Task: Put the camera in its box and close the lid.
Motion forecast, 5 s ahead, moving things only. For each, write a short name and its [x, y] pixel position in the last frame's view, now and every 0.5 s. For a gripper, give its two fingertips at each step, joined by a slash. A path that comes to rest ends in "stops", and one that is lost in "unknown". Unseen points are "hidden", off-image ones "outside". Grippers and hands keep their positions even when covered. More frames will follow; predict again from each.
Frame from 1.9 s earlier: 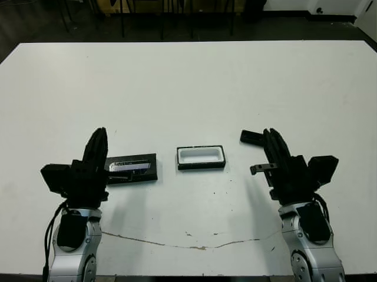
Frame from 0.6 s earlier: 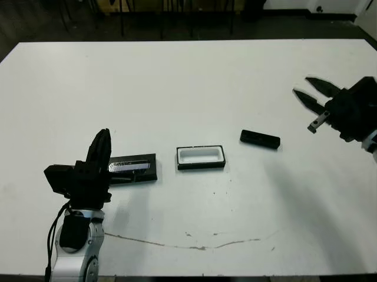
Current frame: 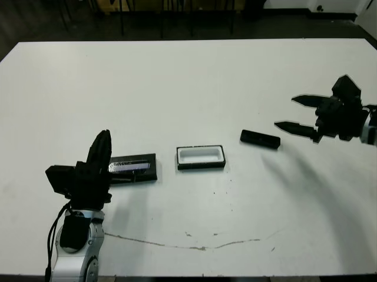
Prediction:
small black camera: [260, 139] [260, 139] [260, 139] [260, 139] [260, 139] [257, 142] [256, 148] [243, 121] [222, 141] [213, 150] [209, 150]
right gripper: [274, 123]/[291, 99] [267, 139]/[286, 110] [259, 144]/[277, 116] [259, 150]/[275, 123] [258, 152]/[270, 130] [256, 150]/[263, 137] [256, 156]/[259, 144] [245, 130]/[248, 117] [225, 147]/[224, 133] [216, 155]/[214, 142] [211, 155]/[210, 142]

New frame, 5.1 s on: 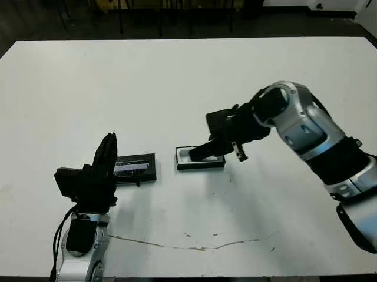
small black camera: [208, 150] [203, 151] [201, 152] [199, 155] stops
left gripper: [110, 133]/[114, 133] [108, 133]/[112, 132] [107, 133]/[111, 132] [106, 133]/[111, 132] [106, 134]/[111, 133] [106, 134]/[111, 134] [107, 135]/[111, 135] [107, 135]/[112, 135] [107, 135]/[112, 135] [90, 109]/[97, 112] [100, 102]/[108, 118]
right gripper: [210, 155]/[209, 142] [207, 155]/[205, 143] [206, 156]/[204, 143] [205, 159]/[203, 147] [202, 160]/[200, 147] [203, 161]/[196, 145] [209, 162]/[194, 136] [219, 149]/[205, 109] [217, 99]/[237, 56] [248, 118]/[261, 99] [269, 118]/[272, 115]

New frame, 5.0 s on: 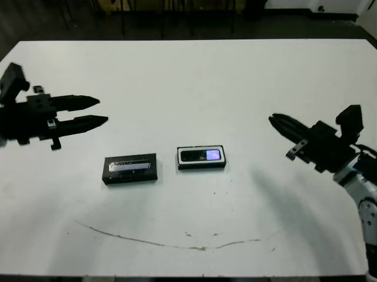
black printed box lid: [130, 169] [130, 169] [130, 169] [130, 169] [130, 169] [130, 169] [130, 169] [137, 168] [145, 124] [167, 133] [177, 142]
left gripper: [100, 102]/[108, 118] [124, 111]/[128, 149] [132, 130]/[127, 172] [133, 141]/[130, 179] [132, 150]/[131, 185] [125, 154]/[127, 186] [116, 157]/[122, 184] [120, 161]/[125, 183] [125, 121]/[131, 145] [149, 129]/[156, 150] [160, 136]/[167, 156]
right gripper: [269, 118]/[272, 115] [273, 116]/[277, 112] [270, 118]/[274, 114] [272, 119]/[276, 115] [273, 120]/[277, 116] [273, 121]/[277, 117] [273, 122]/[277, 118] [272, 122]/[277, 118] [266, 126]/[270, 122] [264, 128]/[268, 124] [264, 129]/[268, 125]

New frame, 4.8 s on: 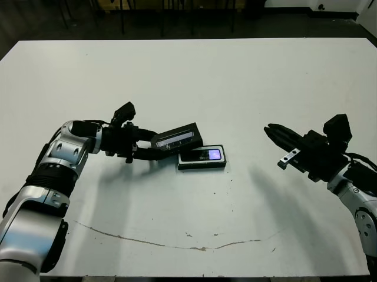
black printed box lid: [177, 140] [179, 145] [182, 147] [186, 146] [188, 148] [192, 149] [197, 150] [199, 151] [201, 153] stops
left gripper: [159, 135]/[167, 155] [161, 139]/[168, 159] [165, 142]/[172, 163] [170, 143]/[178, 165] [172, 145]/[178, 167] [176, 145]/[181, 168] [182, 145]/[187, 169] [187, 144]/[191, 173] [192, 143]/[195, 178] [196, 142]/[199, 184] [195, 140]/[198, 179]
right gripper: [264, 129]/[268, 125] [264, 129]/[268, 126] [263, 130]/[267, 127] [262, 131]/[267, 127] [262, 132]/[266, 128] [262, 133]/[266, 129] stops

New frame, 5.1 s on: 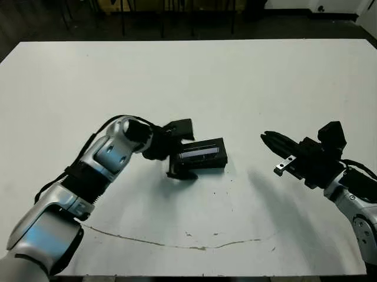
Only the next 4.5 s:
left gripper: [195, 140]/[198, 177] [177, 136]/[181, 172] [162, 111]/[178, 137] [146, 87]/[174, 103] [192, 108]/[206, 113] [208, 135]/[213, 137] [210, 141]/[215, 143] [210, 140]/[215, 142] stops
right gripper: [260, 135]/[265, 132] [260, 136]/[264, 132] [260, 135]/[264, 131] [260, 134]/[264, 130] [266, 130]/[271, 127] [271, 127]/[275, 124] [270, 128]/[275, 125] [270, 127]/[274, 124] stops

